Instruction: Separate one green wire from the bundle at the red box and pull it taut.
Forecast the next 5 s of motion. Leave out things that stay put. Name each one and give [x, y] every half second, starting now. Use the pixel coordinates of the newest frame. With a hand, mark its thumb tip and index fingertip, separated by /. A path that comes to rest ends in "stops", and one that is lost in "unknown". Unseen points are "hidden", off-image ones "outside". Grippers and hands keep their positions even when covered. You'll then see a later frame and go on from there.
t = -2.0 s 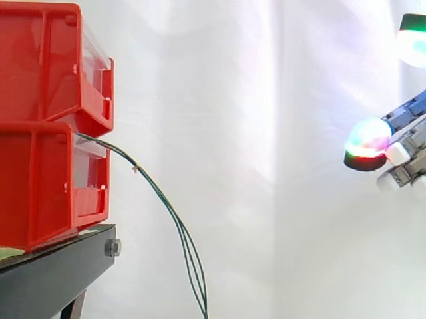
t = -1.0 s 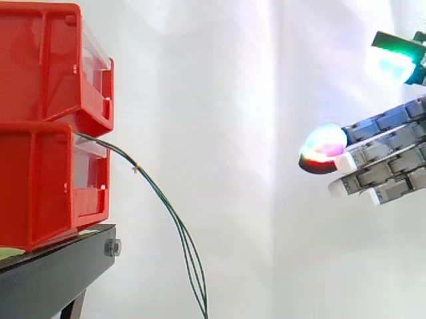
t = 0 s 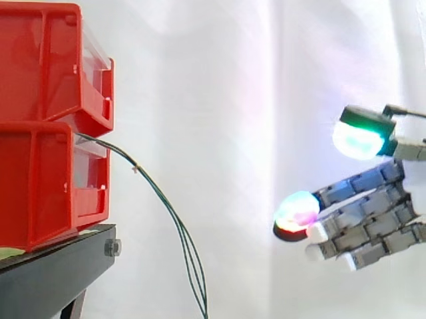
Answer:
five-fingered robot hand: [340, 141]/[281, 214] [323, 146]/[260, 212] [280, 187]/[214, 249] [240, 219]/[168, 288] [224, 215]/[146, 281] [216, 218]/[138, 272] [203, 188]/[126, 245] [199, 181]/[120, 242] [194, 173]/[122, 232] [184, 162]/[118, 220] [179, 159]/[115, 216]

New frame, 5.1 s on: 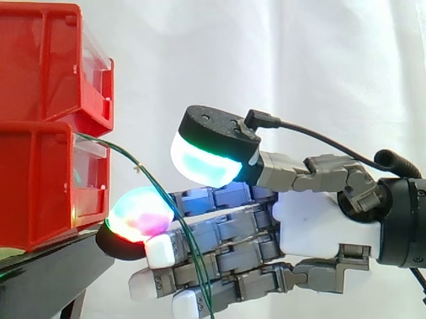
green wire: [170, 199] [188, 195] [200, 189] [203, 191] [203, 193] [208, 189] [205, 193] [211, 188] [226, 179] [242, 171] [251, 161]
green wire: [171, 198] [188, 193] [200, 186] [203, 189] [203, 192] [208, 186] [204, 191] [212, 185] [230, 173] [249, 160] [258, 147]
green wire with tape tag: [169, 200] [185, 195] [197, 190] [200, 191] [199, 192] [199, 187] [195, 191] [199, 186] [218, 177] [238, 168] [246, 157]
five-fingered robot hand: [179, 159]/[114, 215] [170, 157]/[117, 196] [171, 155]/[131, 188] [174, 147]/[140, 190] [178, 157]/[147, 192] [173, 157]/[142, 179] [173, 159]/[147, 189] [176, 157]/[151, 179] [184, 143]/[158, 163] [195, 129]/[166, 148] [206, 124]/[174, 137]

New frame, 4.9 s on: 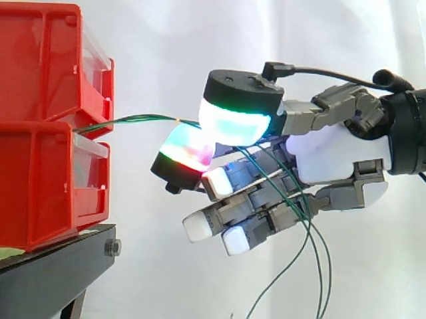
green wire: [252, 161] [244, 157] [255, 160] [253, 157] [252, 158] [258, 158] [259, 159] [259, 160] [264, 162] [264, 163] [266, 170]
green wire: [260, 147] [253, 148] [256, 145] [255, 144] [252, 144] [260, 143] [257, 146] [254, 149] [256, 154] [256, 155] [260, 160]
green wire with tape tag: [248, 158] [238, 154] [225, 165] [218, 170] [217, 169] [208, 175] [209, 175] [209, 175] [204, 176] [205, 177] [199, 179]
five-fingered robot hand: [208, 128]/[174, 138] [199, 110]/[176, 133] [209, 116]/[181, 137] [207, 112]/[182, 138] [205, 114]/[183, 135] [201, 111]/[187, 136] [207, 116]/[187, 137] [212, 122]/[188, 138] [220, 121]/[192, 143] [224, 130]/[192, 143] [218, 121]/[202, 150]

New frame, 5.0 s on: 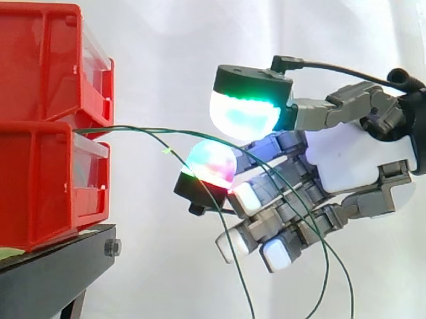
green wire: [266, 170] [264, 172] [271, 172] [279, 171] [286, 167] [290, 149] [293, 152] [293, 154] [285, 151] [274, 148] [295, 161]
green wire: [260, 160] [256, 164] [259, 162] [264, 158] [268, 155] [269, 150] [269, 153] [268, 152] [270, 155] [272, 158] [267, 156]
green wire with tape tag: [199, 179] [196, 182] [197, 181] [199, 180] [202, 178] [204, 177] [202, 178] [201, 178] [207, 175] [215, 171] [201, 177]
five-fingered robot hand: [218, 121]/[202, 150] [225, 135]/[211, 159] [230, 136]/[215, 156] [236, 134]/[218, 150] [243, 130]/[223, 144] [259, 118]/[235, 134] [253, 120]/[246, 136] [251, 123]/[249, 138] [271, 132]/[269, 148] [296, 143]/[294, 159] [280, 142]/[271, 155]

